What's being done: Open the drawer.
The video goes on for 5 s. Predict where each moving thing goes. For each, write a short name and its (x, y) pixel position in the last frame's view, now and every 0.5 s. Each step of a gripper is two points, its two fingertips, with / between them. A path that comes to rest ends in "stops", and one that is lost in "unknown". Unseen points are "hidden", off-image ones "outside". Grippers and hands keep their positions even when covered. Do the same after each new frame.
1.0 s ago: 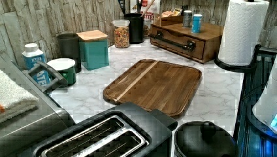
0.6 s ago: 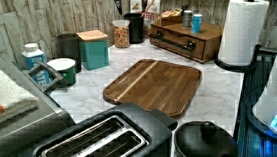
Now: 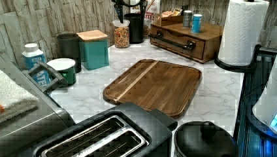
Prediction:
black robot gripper: (122, 23)/(142, 18) (136, 24)/(152, 19) (151, 28)/(167, 23) (153, 29)/(167, 24) (156, 34)/(171, 29) (160, 40)/(175, 34) (160, 42)/(174, 36) (156, 45)/(169, 39) (159, 54)/(172, 47) (163, 59)/(175, 52) (161, 58)/(174, 50)

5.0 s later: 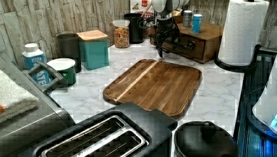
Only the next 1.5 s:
wooden drawer with black handle: (183, 41) (182, 41) (176, 44) (168, 47)
black robot gripper: (161, 58)/(174, 50) (158, 56)/(171, 49) (149, 57)/(164, 51) (135, 61)/(152, 55)

